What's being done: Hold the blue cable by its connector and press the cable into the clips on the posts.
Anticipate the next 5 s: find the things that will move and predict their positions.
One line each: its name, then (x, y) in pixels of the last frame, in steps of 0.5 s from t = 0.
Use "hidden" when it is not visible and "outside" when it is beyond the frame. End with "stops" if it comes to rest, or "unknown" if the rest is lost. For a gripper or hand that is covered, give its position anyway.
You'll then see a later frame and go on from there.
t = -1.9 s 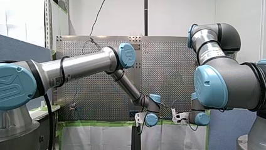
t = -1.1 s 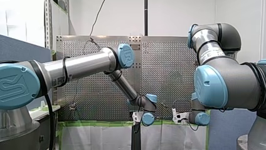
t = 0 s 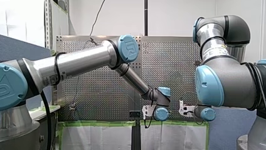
robot's left gripper: (161, 108) (159, 106) (159, 109) (159, 109) (157, 109) (154, 110) (155, 110) (154, 108) stops
robot's right gripper: (185, 109) (187, 107) (189, 106) (190, 106) (189, 106) (189, 107) (190, 108) (190, 106) (190, 106) (188, 105) (186, 106)

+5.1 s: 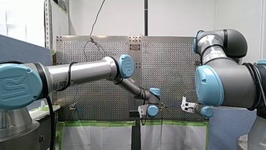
robot's left gripper: (155, 106) (153, 105) (154, 102) (152, 103) (154, 105) (153, 100) (149, 95) (141, 107) (144, 109) (153, 110) (164, 107)

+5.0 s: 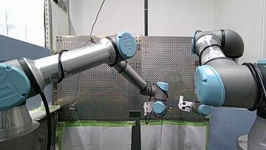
robot's left gripper: (164, 107) (166, 108) (164, 109) (164, 109) (164, 110) (166, 101) (160, 89) (157, 81) (154, 73) (149, 68) (144, 62)

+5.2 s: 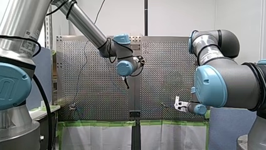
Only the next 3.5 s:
robot's left gripper: (141, 60) (137, 78) (126, 87) (118, 92) stops

